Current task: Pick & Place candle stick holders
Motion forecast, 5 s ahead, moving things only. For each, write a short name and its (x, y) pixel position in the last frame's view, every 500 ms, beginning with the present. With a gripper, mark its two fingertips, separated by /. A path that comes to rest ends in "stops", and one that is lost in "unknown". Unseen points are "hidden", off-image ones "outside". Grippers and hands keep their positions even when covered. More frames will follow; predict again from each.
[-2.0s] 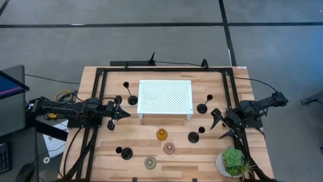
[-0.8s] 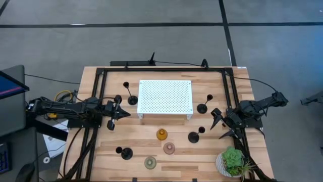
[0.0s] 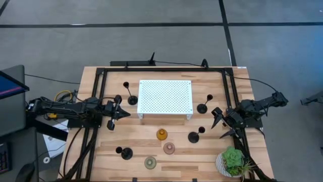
robot's left gripper: (131, 115)/(131, 115) (131, 115)/(131, 115) (131, 114)/(131, 115) (132, 107)/(132, 107) (128, 95)/(128, 95) (125, 91)/(126, 92) (126, 91)/(128, 95) (127, 89)/(131, 94) (128, 86)/(132, 90) stops
robot's right gripper: (220, 138)/(212, 129) (220, 138)/(212, 129) (217, 135)/(210, 126) (207, 116)/(205, 106) (206, 115)/(205, 105) (205, 115)/(204, 105) (205, 115)/(204, 105) (205, 115)/(204, 105) (205, 112)/(205, 103) stops

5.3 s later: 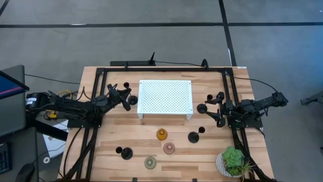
black candlestick holder: (130, 94) (133, 88) (136, 83) (142, 79) (151, 77) stops
robot's left gripper: (131, 89)/(131, 89) (129, 84)/(130, 84) (125, 68)/(126, 68) (146, 72)/(146, 72) (151, 71)/(152, 71) (151, 71)/(151, 71) (151, 71)/(152, 72) (149, 69)/(152, 72) (143, 73)/(146, 78) (138, 82)/(140, 87) (136, 96)/(136, 97)

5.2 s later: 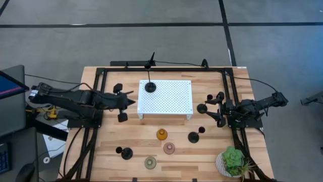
black candlestick holder: (196, 134) (196, 134) (196, 134) (196, 134) (196, 134) (196, 134) (196, 134) (196, 133) (196, 127) (194, 113) (192, 93)
robot's left gripper: (135, 102)/(135, 102) (133, 108)/(133, 108) (132, 110)/(132, 111) stops
robot's right gripper: (205, 112)/(205, 102) (205, 112)/(205, 102) (205, 117)/(204, 108) (208, 127)/(204, 118) (203, 129)/(200, 120) (199, 134)/(196, 125) (198, 137)/(194, 129) (194, 134)/(194, 133) (194, 129)/(194, 129) (192, 116)/(192, 116) (189, 91)/(189, 91)

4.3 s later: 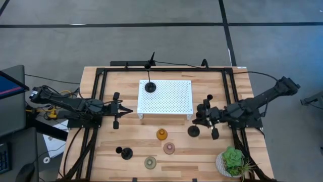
black candlestick holder: (195, 121) (193, 101) (190, 85) (185, 77) stops
robot's right gripper: (193, 123)/(193, 123) (189, 101)/(189, 101) (188, 81)/(188, 81) (183, 69)/(183, 69) (182, 69)/(182, 69) (182, 72)/(182, 71) (183, 74)/(183, 70) (197, 73)/(198, 66) (208, 91)/(209, 85) (212, 100)/(212, 97) (211, 107)/(211, 104)

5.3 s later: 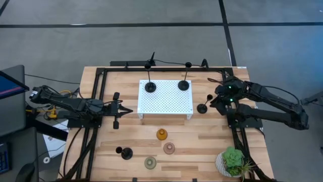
black candlestick holder: (205, 104) (203, 102) (203, 101) (203, 101) (204, 103) (204, 102) (205, 99) (207, 97) (202, 96) (195, 95) (188, 95)
robot's right gripper: (210, 106)/(210, 103) (204, 103)/(205, 101) (203, 103)/(205, 100) (204, 103)/(205, 101) (205, 103)/(206, 100) (204, 101)/(204, 100) (204, 100)/(204, 100) (207, 96)/(207, 96) (205, 88)/(205, 88) (184, 90)/(184, 90) (189, 84)/(189, 84)

